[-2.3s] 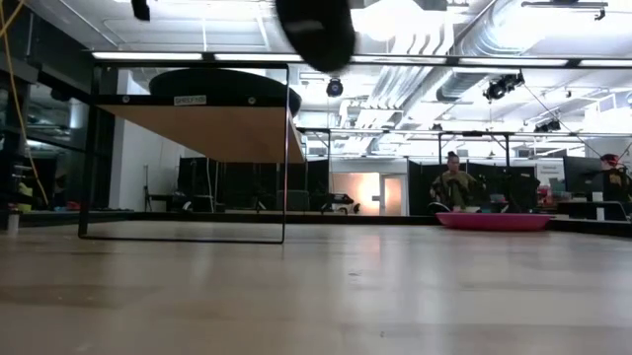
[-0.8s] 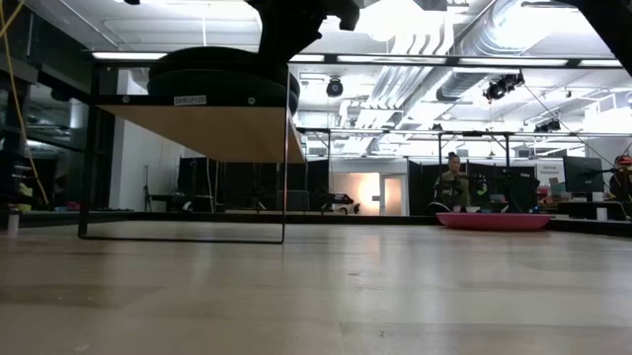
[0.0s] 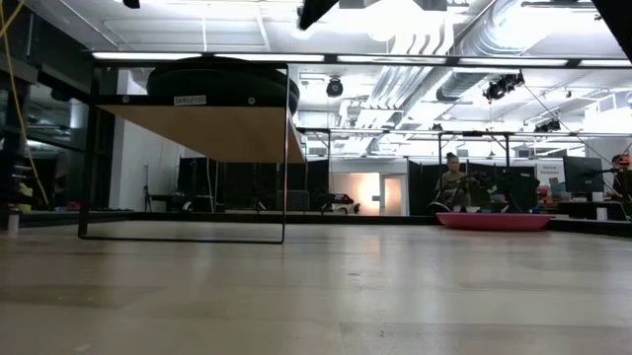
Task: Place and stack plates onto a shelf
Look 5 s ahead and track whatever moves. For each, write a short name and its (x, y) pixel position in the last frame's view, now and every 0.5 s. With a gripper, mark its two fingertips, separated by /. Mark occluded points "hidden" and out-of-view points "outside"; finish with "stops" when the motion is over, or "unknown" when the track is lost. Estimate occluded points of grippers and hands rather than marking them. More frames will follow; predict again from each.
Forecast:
pink plate: (494, 221) (494, 221) (494, 221) (494, 221) (494, 221) (494, 221) (486, 220) (450, 196) (397, 97) (315, 28) (245, 28)
robot's right gripper: (316, 21)/(305, 30) (359, 24)/(354, 37) (402, 74)/(404, 87) (428, 80)/(445, 92) (496, 181)/(524, 185) (513, 212)/(537, 221) (526, 222)/(530, 224) (495, 195)/(495, 195) (440, 96)/(440, 96) (368, 24)/(368, 24) (290, 60)/(290, 60)

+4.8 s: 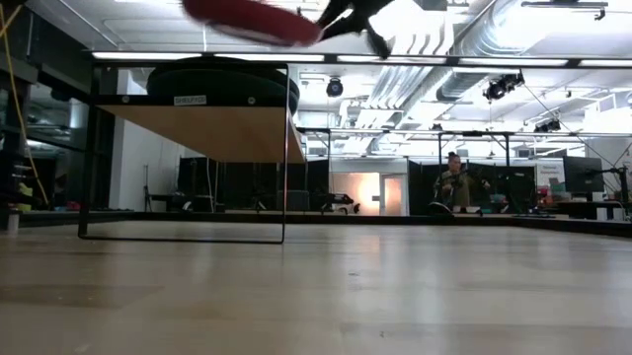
pink plate: (252, 19) (235, 41) (225, 63) (225, 76) stops
robot's right gripper: (311, 37)/(311, 37) (289, 75)/(289, 75) (287, 73)/(291, 78) (298, 16)/(311, 42) outside outside outside outside outside outside (500, 79)/(500, 79)

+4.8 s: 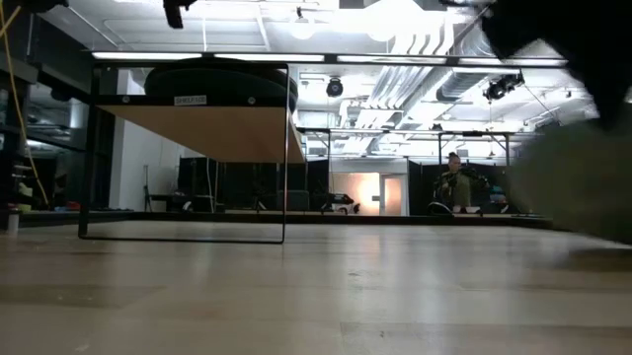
small beige plate: (598, 181) (402, 59) (344, 80) (286, 102) hidden hidden hidden hidden hidden hidden hidden
robot's right gripper: (623, 142)/(623, 142) (413, 32)/(413, 32) (328, 41)/(328, 41) (305, 101)/(305, 101) (294, 128)/(294, 128) (286, 125)/(285, 124) (289, 109)/(280, 101) (345, 69)/(339, 74) (425, 70)/(418, 87) (372, 35)/(372, 64) outside

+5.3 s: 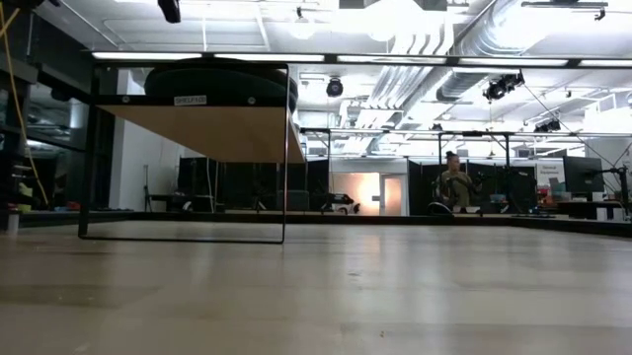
robot's left gripper: outside outside (177, 2)/(177, 2) (159, 18)/(159, 18) (160, 25)/(160, 25) (155, 20)/(155, 20) (153, 68)/(153, 68) (146, 71)/(146, 71) stops
robot's right gripper: outside outside outside outside outside outside outside outside outside (445, 9)/(445, 10) (472, 60)/(472, 60)

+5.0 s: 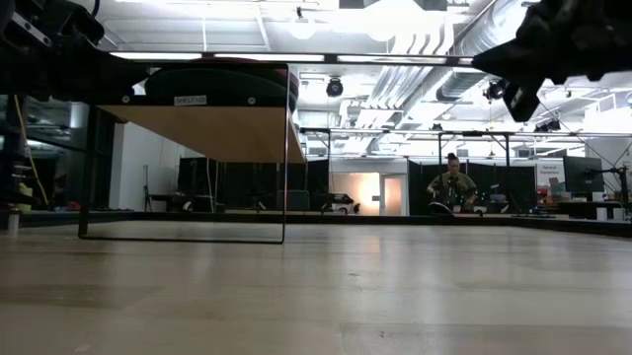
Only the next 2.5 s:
robot's right gripper: (473, 60)/(473, 60) (496, 72)/(496, 72) (504, 92)/(504, 92) stops

